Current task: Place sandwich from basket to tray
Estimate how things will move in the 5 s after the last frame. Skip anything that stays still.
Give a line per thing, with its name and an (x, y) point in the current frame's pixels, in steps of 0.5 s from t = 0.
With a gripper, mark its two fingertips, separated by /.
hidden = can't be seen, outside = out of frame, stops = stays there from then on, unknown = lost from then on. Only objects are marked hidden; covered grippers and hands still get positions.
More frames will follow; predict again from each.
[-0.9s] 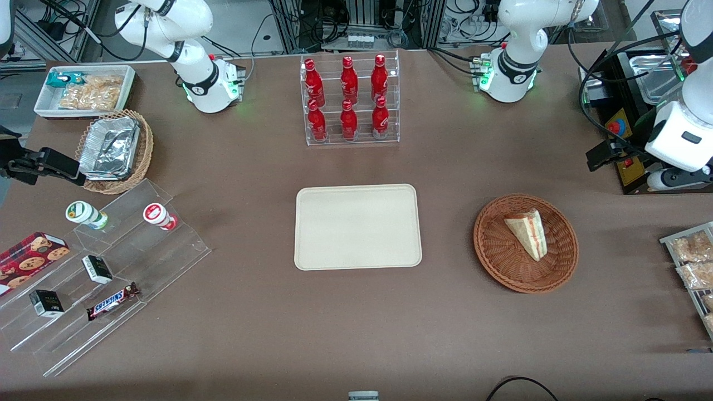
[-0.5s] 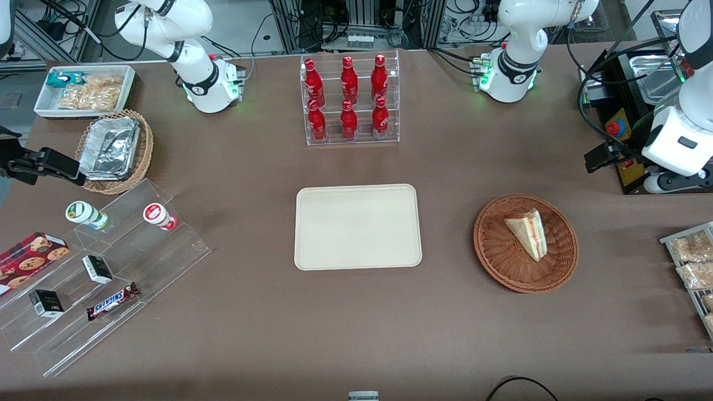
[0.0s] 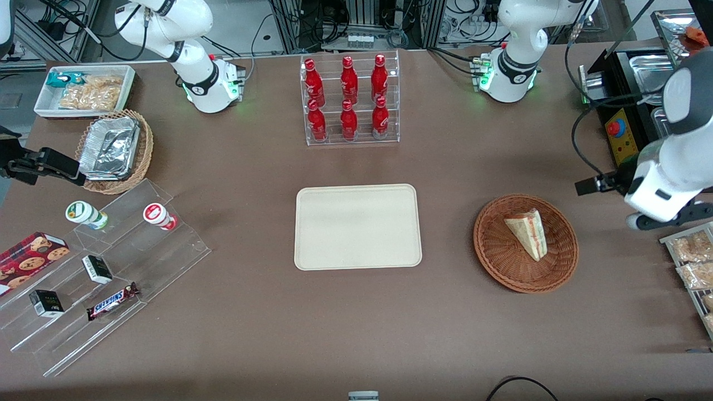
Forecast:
wrapped triangular sandwich: (528, 233) (528, 233) (528, 233) (528, 233) (528, 233) (528, 233) (528, 233) (528, 233) (528, 233) (528, 237) (532, 248)
gripper: (580, 190)/(620, 181) (559, 227)/(590, 210) (526, 236)/(549, 215) (516, 235)/(537, 215) (518, 238)/(538, 217) (522, 242)/(542, 219) (523, 238)/(542, 216) (520, 236)/(540, 214) (519, 234)/(534, 216) (524, 233)/(529, 227) (529, 242)/(533, 237)

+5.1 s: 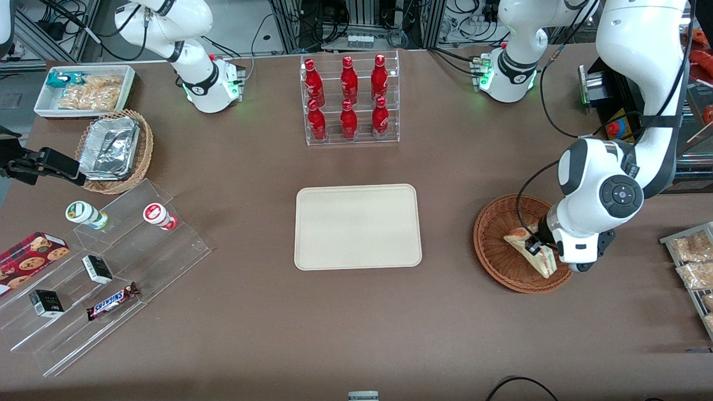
wrapped triangular sandwich: (533, 250) (490, 243) (429, 235) (386, 240) (369, 231) (360, 226) stops
gripper: (529, 243)/(533, 238) (487, 233)/(491, 230) (424, 214)/(429, 213) (380, 225)/(385, 223) (365, 215)/(370, 214) (359, 210)/(364, 209) (352, 212)/(362, 210) (342, 214)/(370, 207) (366, 239)/(397, 226) (458, 261)/(489, 239) (546, 239)/(585, 222)

